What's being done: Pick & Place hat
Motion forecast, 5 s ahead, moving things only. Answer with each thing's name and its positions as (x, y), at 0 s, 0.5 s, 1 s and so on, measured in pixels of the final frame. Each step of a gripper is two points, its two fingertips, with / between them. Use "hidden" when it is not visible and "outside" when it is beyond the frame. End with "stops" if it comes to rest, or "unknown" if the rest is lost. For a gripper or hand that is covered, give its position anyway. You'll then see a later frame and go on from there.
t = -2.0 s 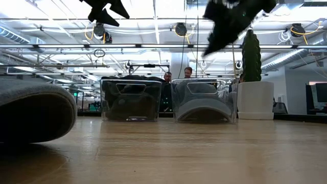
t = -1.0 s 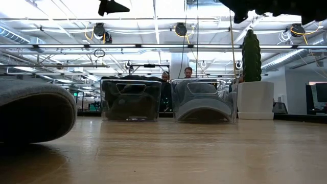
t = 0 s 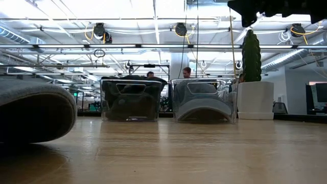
grey baseball cap: (32, 110) (32, 110) (32, 110) (61, 109) (118, 109) (141, 104) (153, 98) (163, 92) stops
robot's left gripper: outside outside outside outside (94, 25)/outside (73, 73)/(120, 19) (125, 110)/(185, 30) (171, 52)/outside outside (161, 22)/outside (187, 29)/outside
robot's right gripper: outside/(229, 2) outside outside outside outside outside outside outside outside outside outside

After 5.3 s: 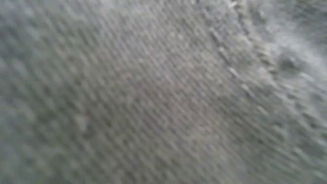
grey baseball cap: (163, 92) (163, 92) (163, 92) (175, 95) (192, 100) (195, 100) (206, 103) (217, 93) (151, 14) (153, 17) (161, 15)
robot's left gripper: (201, 36)/outside (190, 59)/(165, 74) (204, 63)/(180, 89) (214, 67)/(208, 75) (215, 62)/(207, 73) (237, 53)/(215, 74) (240, 63)/(227, 77) (215, 53)/(215, 53) outside outside outside
robot's right gripper: outside outside outside outside outside outside outside outside/(230, 5) (220, 21)/(217, 38) (204, 13)/(199, 34) (189, 0)/(184, 20)

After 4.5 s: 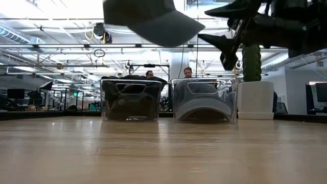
grey baseball cap: (153, 17) (161, 15) (167, 11) (174, 7) (179, 4) hidden hidden hidden hidden hidden hidden
robot's right gripper: (204, 13)/(199, 34) (189, 0)/(184, 20) outside (187, 7)/(187, 7) outside outside outside outside outside (200, 32)/(199, 24) (219, 25)/(221, 25)

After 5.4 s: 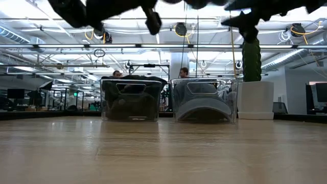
grey baseball cap: (197, 2) hidden hidden hidden hidden hidden hidden (201, 30) (205, 57) (200, 65) (204, 74)
robot's right gripper: (224, 16)/(222, 26) outside outside outside outside outside outside (206, 30)/(206, 30) (213, 61)/(213, 61) (204, 74)/(205, 74) (207, 72)/(210, 76)

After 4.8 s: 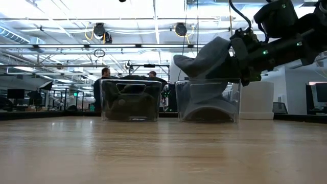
grey baseball cap: (205, 69) (202, 81) (203, 83) (205, 84) (207, 85) stops
robot's left gripper: outside outside outside outside outside outside outside outside outside outside (71, 4)/outside
robot's right gripper: (207, 79)/(208, 80) (213, 59)/(218, 63) (218, 40)/(224, 41) (205, 58)/(205, 57) (222, 97)/(222, 97) (217, 34)/(217, 34) (249, 20)/(249, 20) (261, 22)/(261, 22) (272, 18)/(272, 18) (269, 15)/(269, 15) (252, 38)/(252, 38)

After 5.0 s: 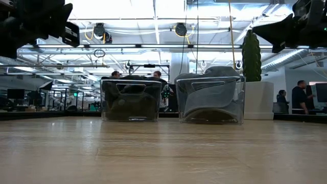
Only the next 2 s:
robot's left gripper: (71, 4)/outside (87, 27)/(81, 23) (84, 31)/(79, 28) (78, 44)/(74, 41) (78, 44)/(74, 40)
robot's right gripper: (252, 38)/(252, 38) (251, 44)/(251, 44) (251, 44)/(251, 44) (251, 47)/(251, 47) (251, 49)/(251, 49)

